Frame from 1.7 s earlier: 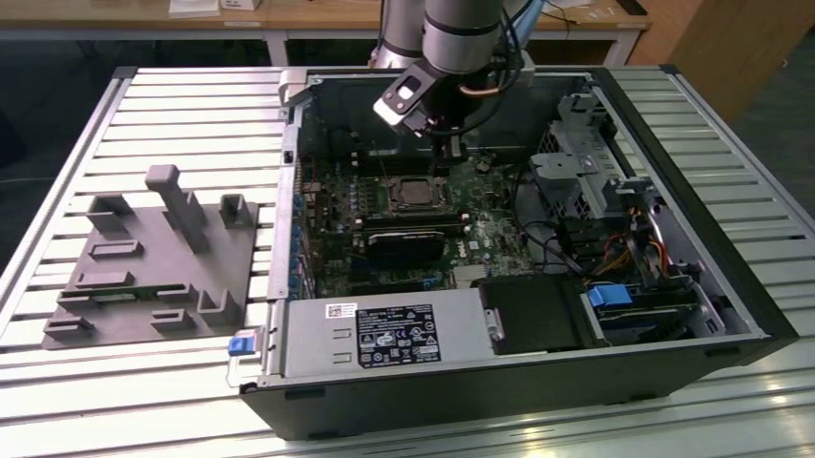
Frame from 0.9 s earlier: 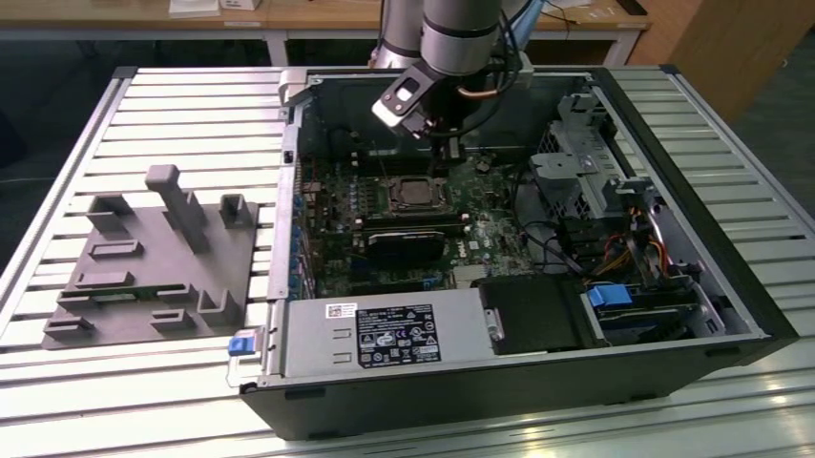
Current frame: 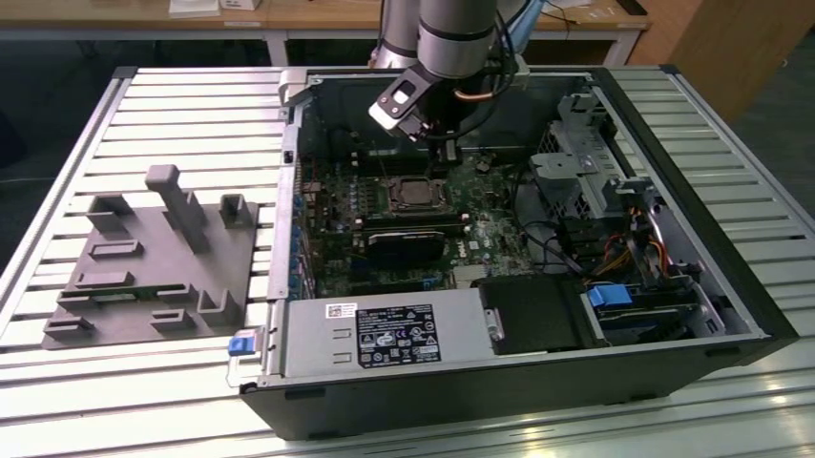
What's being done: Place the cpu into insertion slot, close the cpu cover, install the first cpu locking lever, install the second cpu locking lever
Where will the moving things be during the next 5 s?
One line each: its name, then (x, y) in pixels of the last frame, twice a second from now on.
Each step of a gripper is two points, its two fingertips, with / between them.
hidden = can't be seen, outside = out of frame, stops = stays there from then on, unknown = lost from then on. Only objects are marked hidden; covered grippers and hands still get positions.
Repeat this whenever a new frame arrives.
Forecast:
gripper: (436, 185)/(436, 185) (434, 187)/(434, 187) (432, 188)/(432, 188) (430, 189)/(430, 189) (428, 190)/(428, 189) (425, 190)/(425, 190) stops

